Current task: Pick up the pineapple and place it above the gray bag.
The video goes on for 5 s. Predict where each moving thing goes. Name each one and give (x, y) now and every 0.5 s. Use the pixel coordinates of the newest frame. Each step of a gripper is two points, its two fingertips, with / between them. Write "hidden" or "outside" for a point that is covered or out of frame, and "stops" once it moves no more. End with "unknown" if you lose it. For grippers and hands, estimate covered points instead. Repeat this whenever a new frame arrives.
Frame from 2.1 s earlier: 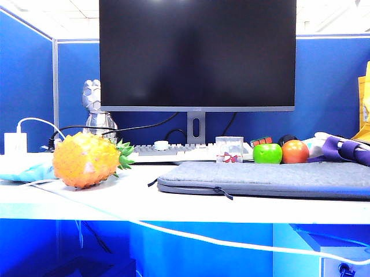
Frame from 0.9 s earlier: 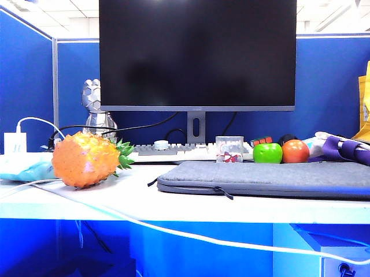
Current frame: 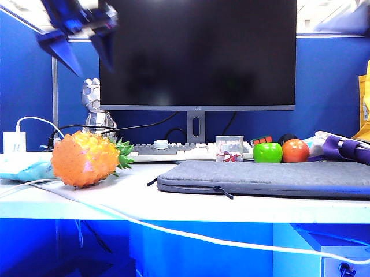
toy pineapple: (91, 160) (91, 160) (91, 160) (87, 159) (95, 149) (171, 105) (230, 81) (258, 120) (257, 123) (256, 124) (254, 125)
white charging cable: (64, 137) (64, 137) (64, 137) (64, 137) (78, 126) (136, 83) (176, 62) (190, 94) (190, 100) (188, 113) (183, 123)
robot's left gripper: (83, 77)/(114, 72) (104, 98)/(133, 95) (106, 126)/(134, 126) (105, 152)/(134, 153) (113, 163)/(116, 163) (172, 80)/(175, 78) (237, 41)/(238, 39) (257, 82)/(258, 81) (257, 92)/(259, 91) (244, 112)/(262, 95) (236, 69)/(255, 46)
robot's right gripper: outside/(311, 32) outside/(256, 36) (254, 51)/(276, 86) (239, 60)/(263, 92) (228, 54)/(251, 85) (229, 56)/(253, 85) (274, 34)/(298, 60) (290, 34)/(313, 60) (291, 36)/(314, 61) stops

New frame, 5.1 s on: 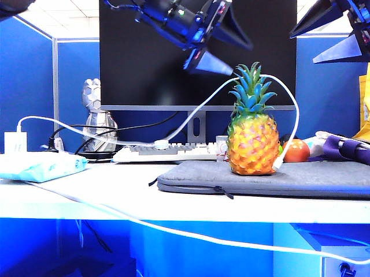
robot's left gripper: (234, 72)/(253, 47) outside outside outside (42, 30)/(82, 28) outside outside outside outside outside outside
robot's right gripper: (291, 37)/(314, 62) (288, 9)/(307, 40) outside outside outside outside outside outside outside outside outside

